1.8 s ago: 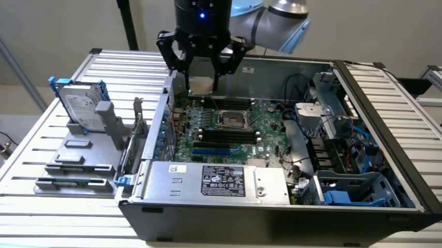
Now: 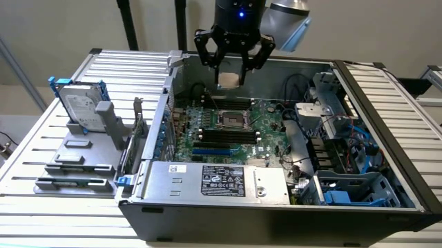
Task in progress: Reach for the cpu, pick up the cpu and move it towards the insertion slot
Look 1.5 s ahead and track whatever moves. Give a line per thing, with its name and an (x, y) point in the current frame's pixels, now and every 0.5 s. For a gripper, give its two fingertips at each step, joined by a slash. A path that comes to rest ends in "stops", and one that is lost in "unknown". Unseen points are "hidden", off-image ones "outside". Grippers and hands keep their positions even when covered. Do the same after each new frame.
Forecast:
silver square cpu: (229, 81) (233, 79) (237, 77) (240, 75)
gripper: (240, 83)/(219, 82) (244, 82)/(223, 81) (248, 80)/(227, 79) (250, 78)/(229, 77)

